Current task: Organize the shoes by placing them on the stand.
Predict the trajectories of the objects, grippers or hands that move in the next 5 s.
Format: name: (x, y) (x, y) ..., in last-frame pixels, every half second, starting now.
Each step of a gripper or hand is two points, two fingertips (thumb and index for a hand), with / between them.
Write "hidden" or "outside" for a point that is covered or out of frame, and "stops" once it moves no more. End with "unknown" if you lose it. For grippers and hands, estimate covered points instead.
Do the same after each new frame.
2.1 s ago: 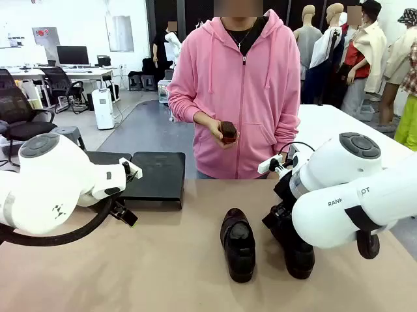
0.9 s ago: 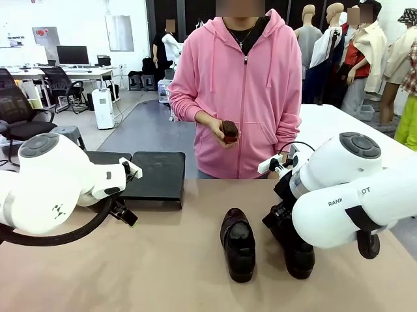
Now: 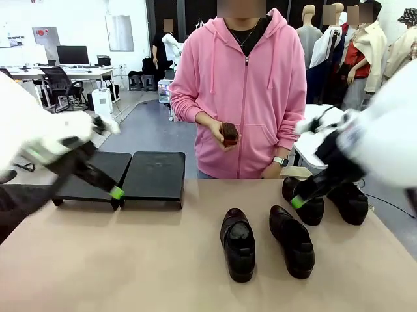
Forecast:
glossy black loafer: (238, 245) (238, 245) (238, 245) (239, 244) (237, 206) (234, 165) (229, 152) (226, 150) (227, 148) (229, 148) (232, 146)
brown wooden shoe brush: (229, 134) (227, 137) (222, 140) (212, 141) (208, 139) (206, 136) (203, 131) (206, 127) (223, 125) stops
hand on the left: (223, 140)/(229, 150) (220, 144)/(227, 153) (214, 146)/(220, 156) (203, 145)/(210, 156) (199, 144)/(206, 155) (197, 142)/(204, 152) (195, 134)/(202, 143) (200, 129)/(207, 137) (226, 120)/(230, 127) (230, 121)/(229, 127) (231, 120)/(229, 126)
hand on the right: (261, 175)/(267, 183) (251, 166)/(255, 172) (250, 189)/(255, 213) (248, 231)/(257, 255) (245, 200)/(253, 222) (242, 157)/(247, 177) (238, 143)/(243, 164) (236, 141)/(239, 161) (237, 138)/(240, 160) (240, 138)/(243, 160) (244, 137)/(246, 159)
robot's left gripper: (119, 195)/(99, 183) (12, 188)/outside (5, 189)/outside stops
robot's right gripper: (321, 193)/(296, 203) outside/(413, 174) outside outside/(405, 171) (392, 164)/(365, 157) outside (401, 178)/(371, 171) (330, 178)/(305, 176) (330, 182)/(304, 180) (330, 184)/(305, 179) (335, 196)/(310, 192)

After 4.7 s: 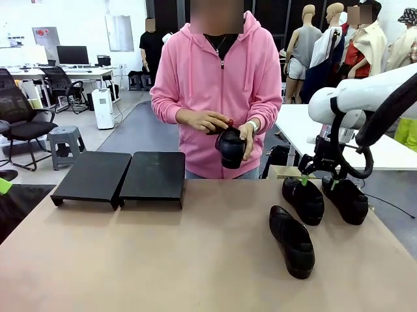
black leather shoe: (304, 200) (304, 200) (304, 199) (308, 194) (340, 175) (363, 181) (366, 189) hidden (408, 187) (351, 183) (244, 203)
glossy black loafer: (231, 147) (233, 145) (235, 144) (237, 144) (239, 145) (239, 162) (238, 196) (240, 225) (240, 242) stops
brown wooden shoe brush: (220, 126) (223, 125) (223, 123) (214, 114) (212, 112) (215, 113) (218, 115) (216, 119) (217, 120) (218, 116) (218, 114)
hand on the left: (229, 120)/(228, 127) (232, 119)/(230, 126) (231, 117)/(229, 123) (212, 112)/(220, 120) (208, 111)/(220, 118) (211, 112)/(223, 120) (214, 114)/(225, 123) (212, 117)/(222, 127) (212, 118)/(222, 128) (214, 115)/(225, 124) (214, 112)/(226, 120)
hand on the right: (242, 138)/(245, 160) (245, 136)/(247, 158) (247, 135)/(249, 157) (249, 135)/(251, 158) (251, 136)/(252, 159) (251, 153)/(254, 176) (250, 191)/(254, 217) (251, 222)/(257, 247) (252, 219)/(261, 240) (253, 186)/(261, 199) outside
robot's right gripper: (331, 190)/(306, 185) (333, 197)/(310, 193) (324, 198)/(314, 196) (319, 197)/(318, 197) (354, 170)/(353, 170) (404, 199)/(403, 199) (386, 193)/(385, 193) outside outside (383, 179)/(382, 178) (254, 210)/(253, 209)

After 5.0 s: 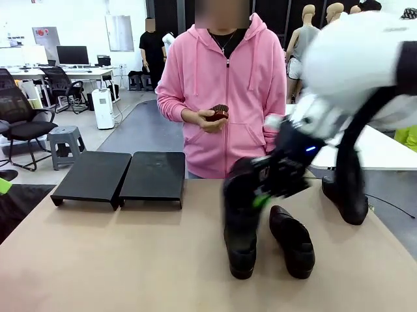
black leather shoe: (244, 203) (160, 264) (160, 263) (164, 268) stops
glossy black loafer: (293, 242) (293, 242) (293, 242) (293, 242) (294, 239) (295, 228) (296, 195) (250, 142) (248, 140) (245, 138) (244, 137)
brown wooden shoe brush: (218, 114) (216, 114) (220, 116) (223, 118) (221, 120) (221, 122) (221, 118) (217, 115) (214, 115) stops
hand on the left: (214, 112)/(226, 120) (212, 114)/(224, 122) (217, 116)/(229, 123) (219, 116)/(229, 125) (215, 120)/(225, 129) (213, 122)/(223, 131) (216, 116)/(227, 125) (213, 115)/(224, 123) (210, 114)/(222, 121) stops
hand on the right: outside outside (266, 170)/(270, 175) (296, 200)/(300, 213) (303, 220)/(311, 240) (308, 228)/(320, 253) (311, 194)/(321, 216) outside outside (256, 126)/(259, 153) (255, 125)/(257, 152)
robot's right gripper: (254, 210)/(253, 209) (176, 270)/(175, 270) (173, 265)/(172, 265) (178, 264)/(162, 261) (195, 247)/(163, 242) (224, 224)/(190, 223) (211, 268)/(176, 282) (252, 215)/(219, 215) (380, 167)/(356, 143) outside outside

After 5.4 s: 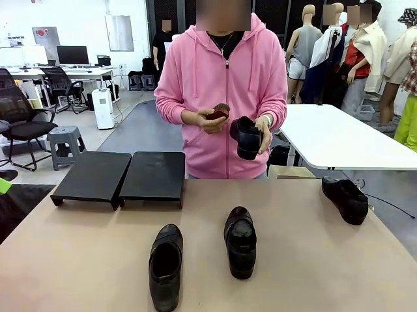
black leather shoe: (166, 268) (166, 268) (166, 268) (166, 268) (166, 268) (166, 268) (166, 268) (166, 268) (168, 269) (173, 269) (142, 251)
glossy black loafer: (247, 137) (260, 131) (263, 130) (266, 128) (264, 125) (263, 123) (262, 120) (260, 119) (261, 118) (261, 116) (261, 114)
brown wooden shoe brush: (218, 112) (235, 106) (250, 109) (250, 107) (248, 105) (246, 104) (244, 103) stops
hand on the left: (214, 111)/(225, 118) (236, 99)/(240, 107) (260, 101)/(260, 109) (261, 99)/(261, 107) (260, 97)/(259, 104) (257, 95)/(257, 102) (255, 94)/(255, 101) (252, 92)/(252, 99) stops
hand on the right: (257, 126)/(259, 153) (272, 119)/(275, 146) (273, 116)/(280, 146) (275, 113)/(284, 144) (273, 111)/(281, 141) (273, 109)/(280, 139) (272, 107)/(279, 136) (272, 105)/(276, 135) (272, 104)/(277, 134) (273, 103)/(277, 133) (274, 101)/(276, 130)
robot's left gripper: (6, 189)/outside (6, 189)/outside (54, 188)/(33, 184) (189, 235)/(152, 224) (185, 224)/(148, 215) (201, 249)/(160, 250) (201, 262)/(165, 263) (203, 265)/(176, 266) (193, 266)/(183, 267) (190, 265)/(189, 265) (167, 253)/(166, 253)

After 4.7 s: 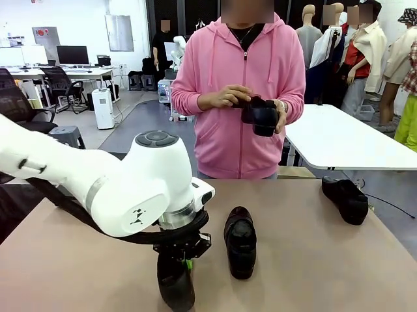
black leather shoe: (175, 270) (119, 238) (100, 234) (107, 212) (135, 161) (142, 161) (139, 167) (142, 172) (145, 177) stops
robot's left gripper: (190, 264)/(189, 264) (129, 232)/(127, 232) (109, 228)/(108, 228) (116, 207)/(115, 207) (148, 151)/(147, 152) (150, 157)/(150, 157) (148, 161)/(146, 161) (152, 159)/(138, 156) (154, 158)/(126, 154) (108, 208)/(74, 213) (73, 192)/(51, 214)

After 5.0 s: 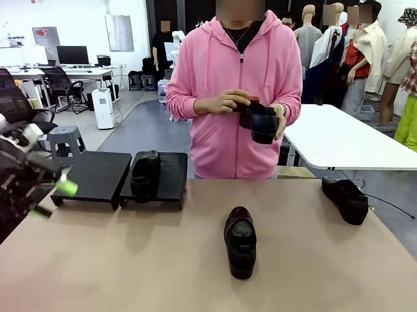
black leather shoe: (346, 200) (346, 200) (346, 200) (346, 200) (346, 200) (346, 200) (346, 200) (346, 200) (346, 200) (346, 200) (358, 190)
glossy black loafer: (260, 122) (256, 120) (254, 119) (257, 119) (261, 119) (262, 118) (262, 118) (259, 117) (257, 117) (254, 117) (252, 118)
brown wooden shoe brush: (246, 104) (242, 104) (241, 103) (244, 102) (246, 102) (249, 103) (248, 102) (245, 103) (237, 102) (228, 100) (220, 99)
hand on the left: (250, 96)/(250, 103) (244, 95)/(245, 102) (246, 93)/(246, 99) (248, 93)/(249, 100) (250, 93)/(251, 101) (253, 93)/(253, 100) (252, 93)/(253, 100) (248, 93)/(249, 100) (238, 93)/(240, 101) (226, 92)/(230, 103) (216, 92)/(221, 103)
hand on the right: (271, 107)/(276, 138) (268, 105)/(272, 136) (266, 103)/(270, 134) (269, 104)/(274, 134) (272, 104)/(277, 135) (274, 103)/(279, 134) (274, 103)/(278, 133) (271, 103)/(275, 133) (267, 103)/(273, 133) (264, 103)/(271, 133) (262, 104)/(269, 133)
robot's left gripper: (73, 192)/(51, 214) (78, 175)/(62, 199) (75, 174)/(58, 198) stops
robot's right gripper: outside outside outside outside (380, 179)/(360, 165) (357, 175)/(335, 167) (343, 184)/(322, 179) (347, 187)/(324, 182) (346, 192)/(327, 189) (341, 193)/(335, 192) (341, 190)/(341, 190)

